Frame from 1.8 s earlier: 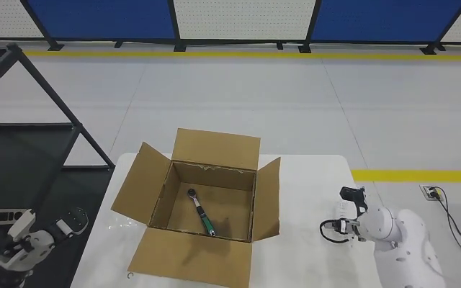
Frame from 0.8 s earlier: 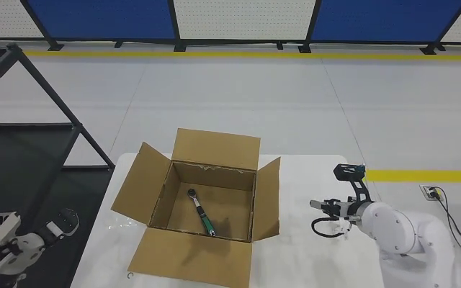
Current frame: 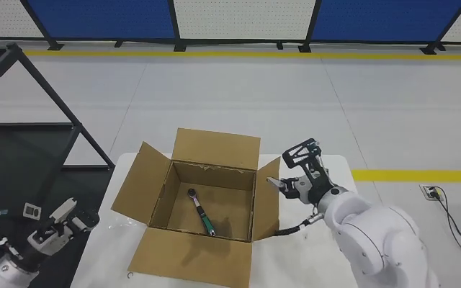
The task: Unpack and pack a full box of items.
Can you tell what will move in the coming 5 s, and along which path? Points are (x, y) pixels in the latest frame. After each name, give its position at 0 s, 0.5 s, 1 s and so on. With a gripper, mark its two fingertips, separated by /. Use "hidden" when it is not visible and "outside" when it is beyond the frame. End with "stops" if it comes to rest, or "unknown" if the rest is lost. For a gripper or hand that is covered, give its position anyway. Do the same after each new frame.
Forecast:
robot's left gripper: (95, 213)/(72, 200) (117, 204)/(114, 199) (126, 204)/(125, 202) (123, 209)/(122, 209) (124, 216)/(123, 215) (124, 220)/(123, 218) (120, 225)/(113, 219) (96, 219)/(70, 207) stops
robot's right gripper: (266, 181)/(312, 158) (260, 183)/(305, 155) (227, 188)/(265, 148) (199, 192)/(228, 146) (186, 202)/(210, 161) (186, 207)/(211, 168) (183, 222)/(207, 185) (182, 220)/(210, 189) (186, 222)/(214, 192) (194, 218)/(209, 203) (196, 222)/(210, 208)

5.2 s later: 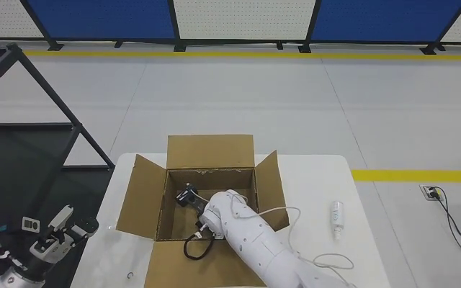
robot's right gripper: (196, 223)/(210, 210) (199, 225)/(209, 215) (199, 225)/(211, 213) (199, 223)/(209, 213) (205, 220)/(206, 219) (207, 225)/(208, 223) (199, 224)/(210, 214) (203, 227)/(209, 221) (202, 219)/(204, 217) (198, 214)/(200, 212) (197, 205)/(199, 203)

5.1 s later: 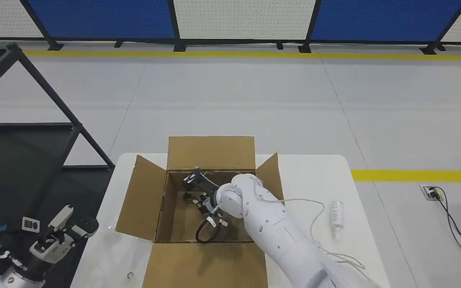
green-handled ratchet wrench: (205, 211) (223, 220) (230, 225) (230, 225) (228, 224) (225, 222) (225, 221) (228, 223) (228, 223) (227, 223) (221, 217)
robot's right gripper: (200, 205)/(202, 203) (220, 220)/(223, 217) (227, 231)/(236, 221) (228, 228)/(236, 221) (229, 228)/(232, 225) (219, 215)/(222, 212) (225, 217)/(228, 214) (228, 219)/(231, 216) (223, 223)/(232, 214) (228, 222)/(232, 218) (223, 216)/(223, 215)

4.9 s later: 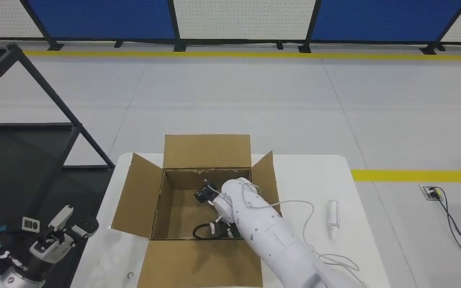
green-handled ratchet wrench: (223, 218) (212, 210) (211, 210) (226, 203) (242, 196) (257, 189) (288, 212) (318, 235) (312, 238) (311, 238) (303, 238)
robot's right gripper: (225, 217)/(226, 216) (208, 208)/(208, 207) (204, 207)/(205, 206) (204, 209)/(205, 208) (195, 200)/(196, 199) (252, 187)/(253, 186) (316, 203)/(318, 203) (316, 232)/(317, 232) (310, 235)/(311, 235) (307, 234)/(314, 235) (302, 229)/(319, 231)

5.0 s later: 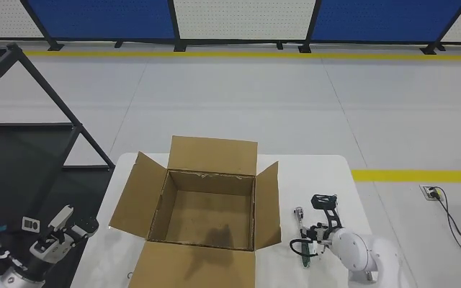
robot's left gripper: (94, 219)/(67, 207) (94, 219)/(67, 207) (94, 219)/(67, 207) (94, 219)/(66, 207) (95, 220)/(60, 214) (101, 217)/(66, 211) (100, 217)/(67, 210) (99, 217)/(65, 210) stops
robot's right gripper: (302, 229)/(319, 231) (297, 205)/(320, 204) (271, 228)/(295, 193) (262, 249)/(286, 199) (284, 247)/(316, 202) (294, 248)/(331, 226) (291, 243)/(327, 226) (289, 236)/(326, 226) (296, 233)/(312, 229) (296, 234)/(311, 231) (303, 233)/(304, 233)

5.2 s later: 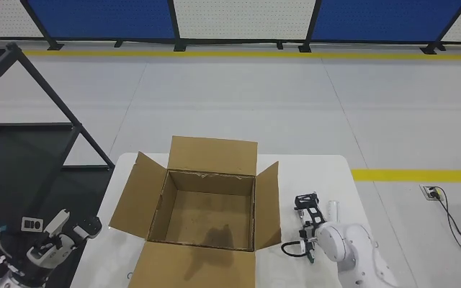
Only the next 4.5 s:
green-handled ratchet wrench: (306, 233) (319, 217) (308, 215) (302, 207) (232, 191) (209, 197) (211, 201) (211, 208) (212, 214) (212, 215)
robot's left gripper: (98, 219)/(63, 212) (99, 220)/(64, 213) (93, 221)/(57, 213) (92, 218)/(54, 210) (90, 219)/(52, 211) (89, 223)/(49, 216) (93, 223)/(56, 216) (86, 224)/(46, 218) stops
robot's right gripper: (304, 229)/(305, 229) (316, 209)/(316, 209) (302, 207)/(302, 206) (296, 199)/(297, 199) (232, 188)/(232, 187) (203, 190)/(204, 189) (205, 195)/(206, 194) (211, 210)/(211, 209) (216, 211)/(216, 211) (208, 216)/(217, 203)

